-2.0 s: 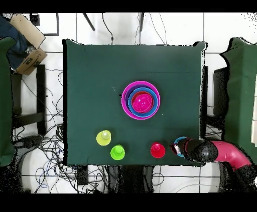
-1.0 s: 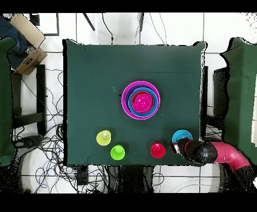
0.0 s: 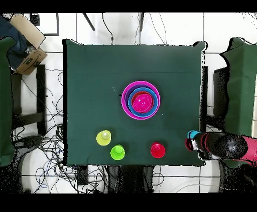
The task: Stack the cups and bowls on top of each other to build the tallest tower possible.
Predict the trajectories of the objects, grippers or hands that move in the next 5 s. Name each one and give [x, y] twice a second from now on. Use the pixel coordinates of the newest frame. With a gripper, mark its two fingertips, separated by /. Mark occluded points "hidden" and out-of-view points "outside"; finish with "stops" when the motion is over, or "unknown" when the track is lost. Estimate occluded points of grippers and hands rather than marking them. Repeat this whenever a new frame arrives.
light blue cup: [196, 140] [201, 141] [193, 139] [177, 137] [163, 133] [158, 133] [157, 132] [151, 124] [149, 117] [152, 117] [155, 116]
gripper: [189, 140]/[189, 140] [194, 141]/[194, 141] [181, 133]/[181, 133] [167, 129]/[167, 129] [156, 126]/[156, 126] [154, 126]/[154, 126] [154, 126]/[154, 126] [144, 120]/[144, 120] [139, 115]/[139, 115] [142, 116]/[142, 116] [145, 115]/[145, 115]

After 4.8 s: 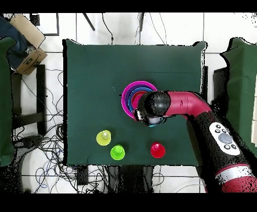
light blue cup: [153, 117] [157, 116] [164, 118] [166, 117] [154, 112] [155, 111] [159, 111] [162, 112] [160, 112] [155, 113] [153, 114]
gripper: [143, 116]/[143, 116] [146, 115]/[146, 115] [153, 117]/[153, 117] [155, 116]/[155, 116] [144, 107]/[144, 107] [143, 109]/[143, 109] [147, 109]/[147, 109] [150, 109]/[150, 109] [149, 110]/[149, 110] [142, 112]/[142, 112] [141, 114]/[141, 114]

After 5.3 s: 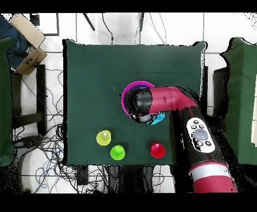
light blue cup: [154, 114] [153, 110] [152, 108] [153, 107] [152, 107] [152, 106] hidden hidden hidden [143, 102] [143, 102]
gripper: [142, 114]/[142, 114] [144, 109]/[144, 109] [142, 104]/[142, 104] [143, 104]/[143, 104] [142, 106]/[148, 105] [142, 108]/[150, 106] [143, 110]/[151, 109] [138, 118]/[147, 117] [139, 114]/[149, 114] [157, 115]/[167, 115] [183, 119]/[191, 121]

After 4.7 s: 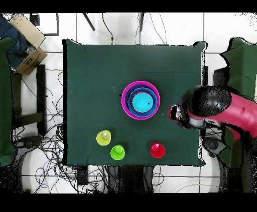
gripper: [180, 118]/[189, 120] [186, 129]/[194, 130] [176, 134]/[184, 134] [170, 132]/[179, 131] [169, 133]/[177, 132] [167, 135]/[175, 135] [164, 139]/[172, 138] [163, 139]/[171, 138] [166, 137]/[166, 137] [165, 135]/[165, 135] [165, 134]/[165, 134]

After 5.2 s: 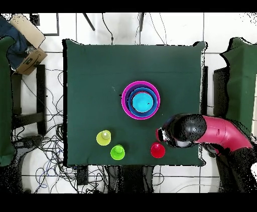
gripper: [165, 134]/[165, 134] [161, 135]/[169, 133] [161, 135]/[170, 133] [162, 133]/[169, 131] [161, 132]/[169, 130] [161, 130]/[169, 128] [158, 130]/[166, 128] [154, 135]/[161, 132] [151, 141]/[158, 138] [151, 142]/[158, 139] [152, 143]/[160, 141]

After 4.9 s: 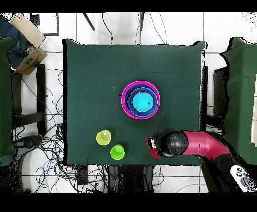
gripper: [151, 141]/[159, 139] [153, 143]/[162, 142] [155, 138]/[164, 136] [156, 136]/[165, 134] [165, 148]/[174, 146] [165, 153]/[173, 151] [160, 151]/[168, 148] [155, 152]/[162, 149] [153, 154]/[160, 151] [152, 157]/[158, 153] [147, 157]/[153, 153]

